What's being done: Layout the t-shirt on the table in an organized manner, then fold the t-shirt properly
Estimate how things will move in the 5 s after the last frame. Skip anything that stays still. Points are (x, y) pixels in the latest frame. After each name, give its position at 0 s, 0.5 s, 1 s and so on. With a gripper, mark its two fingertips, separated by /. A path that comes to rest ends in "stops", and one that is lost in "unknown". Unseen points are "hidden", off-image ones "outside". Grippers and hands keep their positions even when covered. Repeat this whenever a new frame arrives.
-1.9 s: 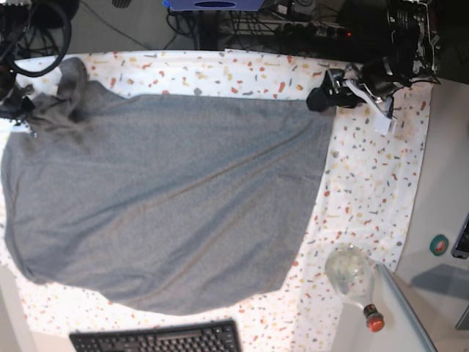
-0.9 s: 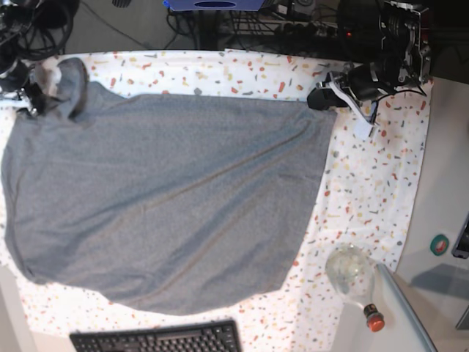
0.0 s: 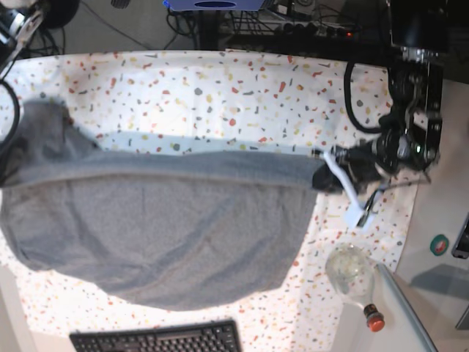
grey t-shirt: (155, 214) (105, 309) (50, 314) (72, 276) (77, 269) (75, 266) (75, 266) (81, 262) (121, 219) (133, 203) (134, 202)
robot's left gripper: (319, 184)/(318, 184) outside (313, 321)/(313, 320) (313, 166)/(313, 166) (331, 188)/(330, 187) (400, 157)/(400, 157) (397, 138)/(397, 138) (396, 139)/(396, 139) (406, 141)/(406, 141) (350, 142)/(346, 142) (323, 196)/(293, 195)
robot's right gripper: outside outside outside outside outside (40, 207)/(33, 200) (78, 242)/(78, 242) (98, 224)/(98, 224) (181, 144)/(181, 145) (176, 117)/(175, 117) (165, 150)/(164, 150)

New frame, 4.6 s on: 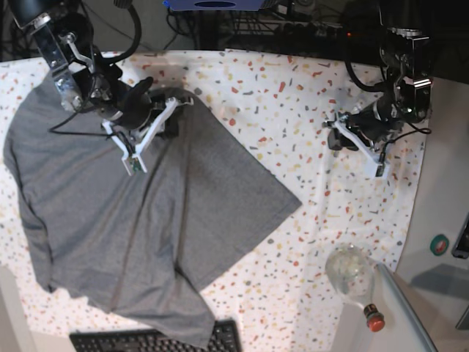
grey t-shirt: (134, 202) (134, 202) (137, 202) (146, 200) (173, 191) (182, 188) (182, 188) (181, 187) (182, 184) (184, 181) (185, 181)
robot's left gripper: (347, 149)/(332, 149) (318, 205)/(288, 203) (256, 212)/(256, 212) (297, 179)/(297, 179) (339, 163)/(339, 163) (374, 115)/(347, 127) (371, 126)/(348, 139) (358, 133)/(357, 133) (364, 126)/(363, 127) stops
robot's right gripper: (174, 138)/(173, 138) (164, 151)/(164, 151) (161, 152)/(161, 152) (153, 154)/(153, 154) (144, 151)/(144, 151) (144, 146)/(144, 146) (134, 144)/(134, 144) (90, 150)/(89, 150) (40, 108)/(28, 97) (49, 98)/(38, 87) (70, 97)/(62, 92)

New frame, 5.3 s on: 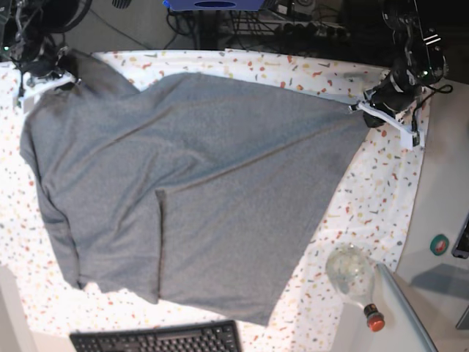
grey t-shirt: (186, 180) (191, 170) (196, 161) (199, 165) (197, 185) (193, 191) stops
robot's left gripper: (374, 124)/(373, 124) (384, 104)/(383, 104) (390, 81)/(389, 82) (389, 89)/(388, 89) (355, 138)/(354, 139) (354, 158)/(353, 158) (355, 158)/(354, 159) (359, 160)/(358, 161) (407, 156)/(376, 177) (440, 123)/(411, 132) (441, 114)/(418, 120)
robot's right gripper: (66, 88)/(65, 87) (33, 101)/(32, 101) (37, 91)/(36, 90) (45, 102)/(44, 101) (57, 163)/(56, 162) (44, 160)/(43, 159) (43, 168)/(42, 167) (41, 171)/(40, 170) (25, 175)/(13, 160) (94, 132)/(82, 116) (92, 135)/(84, 125)

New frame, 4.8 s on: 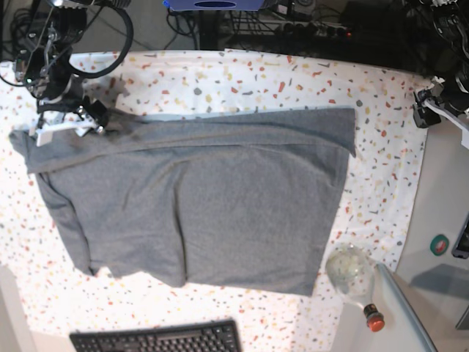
grey t-shirt: (192, 193) (192, 193) (192, 193) (192, 194) (193, 195) (193, 195) (193, 195) (193, 194) (193, 198) (184, 228) (164, 282)
robot's left gripper: (444, 118)/(420, 125) (442, 114)/(418, 121) (442, 115)/(418, 121) (429, 108)/(404, 110) (398, 94)/(374, 96) (365, 117)/(341, 120) (347, 119)/(332, 120) (340, 120)/(338, 120) (356, 131)/(354, 131) (368, 223)/(366, 222) outside
robot's right gripper: (94, 132)/(82, 116) (95, 135)/(88, 125) (99, 157)/(99, 155) (94, 195)/(93, 194) (93, 217)/(81, 193) (43, 188)/(29, 165) (24, 137)/(19, 113) (23, 152)/(20, 129) (19, 135)/(19, 134) outside outside

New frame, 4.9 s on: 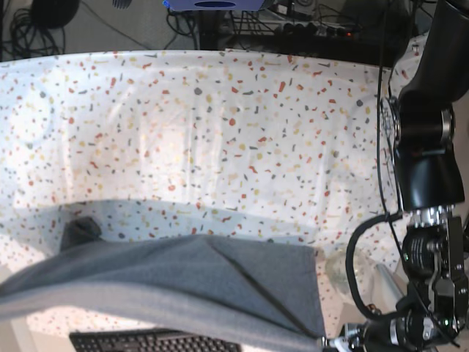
grey t-shirt: (169, 286) (146, 267) (139, 239) (157, 198) (174, 157) stops
robot's left gripper: outside outside (317, 198)/(315, 197) (357, 122)/(355, 122) (358, 95)/(356, 95) (368, 90)/(351, 90) (374, 121)/(365, 121) (344, 113)/(344, 113) (351, 127)/(351, 127) (394, 111)/(371, 113) (407, 85)/(407, 85)
robot's right gripper: outside outside outside outside (0, 93)/outside (3, 100)/outside outside (22, 137)/(22, 137) outside (5, 136)/(5, 136) (13, 136)/(13, 136)

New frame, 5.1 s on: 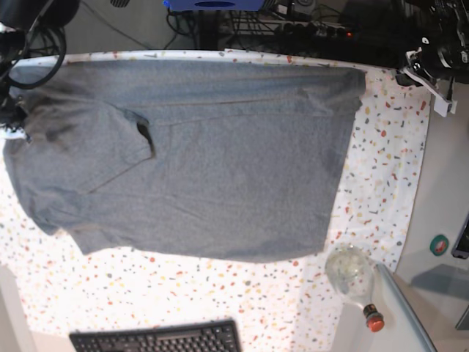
robot's left gripper: (398, 84)/(398, 84) (370, 123)/(370, 123) (439, 121)/(439, 121) (407, 86)/(407, 86) (368, 98)/(367, 98) (391, 99)/(367, 98) (378, 92)/(353, 93) (368, 100)/(363, 100) (377, 96)/(360, 99) (359, 100)/(345, 104) (354, 107)/(353, 107)
robot's right gripper: (13, 136)/(13, 136) (13, 135)/(13, 135) (133, 150)/(133, 150) (182, 146)/(182, 146) (131, 148)/(130, 148) (127, 142)/(127, 142) (128, 142)/(128, 142) (128, 142)/(128, 142) (127, 133)/(127, 133) stops

